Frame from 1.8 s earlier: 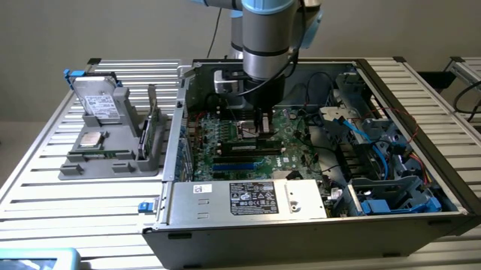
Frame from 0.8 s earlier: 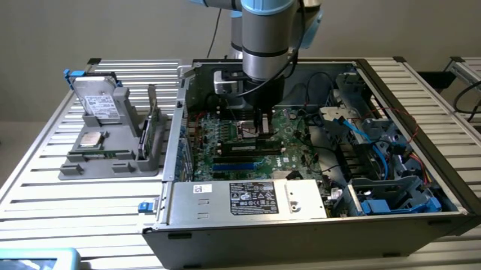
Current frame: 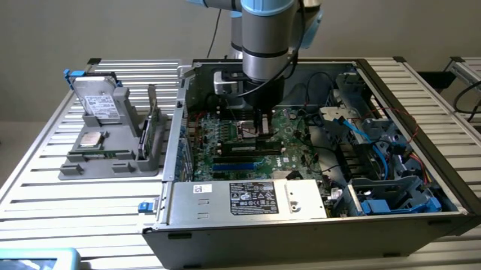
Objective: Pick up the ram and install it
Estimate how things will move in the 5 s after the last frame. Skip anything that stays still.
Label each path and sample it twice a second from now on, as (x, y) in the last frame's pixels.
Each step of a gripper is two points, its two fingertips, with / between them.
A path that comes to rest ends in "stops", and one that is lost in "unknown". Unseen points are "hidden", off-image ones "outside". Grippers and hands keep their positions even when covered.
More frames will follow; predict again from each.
gripper: (260, 144)/(260, 145) (259, 144)/(259, 145) (259, 142)/(259, 147) (260, 136)/(261, 143) (261, 133)/(262, 140) (263, 132)/(265, 140) (263, 132)/(264, 140) (263, 132)/(264, 140) (263, 134)/(264, 138) (265, 136)/(265, 136) (269, 136)/(269, 137)

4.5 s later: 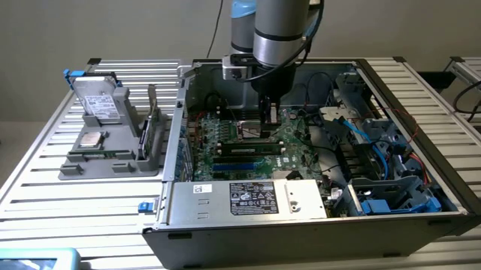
gripper: (265, 136)/(265, 136) (269, 136)/(269, 137) (269, 135)/(269, 136) (270, 136)/(270, 136) (271, 138)/(271, 138) (271, 140)/(271, 140) (271, 142)/(271, 142) stops

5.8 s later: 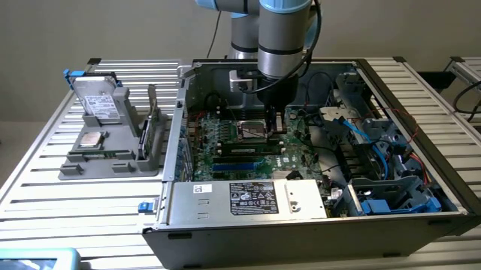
gripper: (271, 145)/(271, 145) (271, 145)/(271, 145) (271, 146)/(271, 146) (269, 143)/(270, 143) (263, 143)/(263, 143) (255, 143)/(255, 143) (249, 143)/(249, 143) (247, 143)/(247, 144) (244, 144)/(244, 144) stops

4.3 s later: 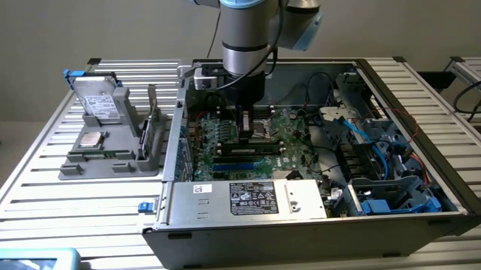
gripper: (243, 144)/(243, 144) (242, 144)/(242, 144) (242, 144)/(242, 144) (242, 145)/(242, 145) (242, 145)/(242, 146) (242, 146)/(242, 146) (242, 144)/(242, 144) (247, 142)/(247, 142) (255, 141)/(255, 142) stops

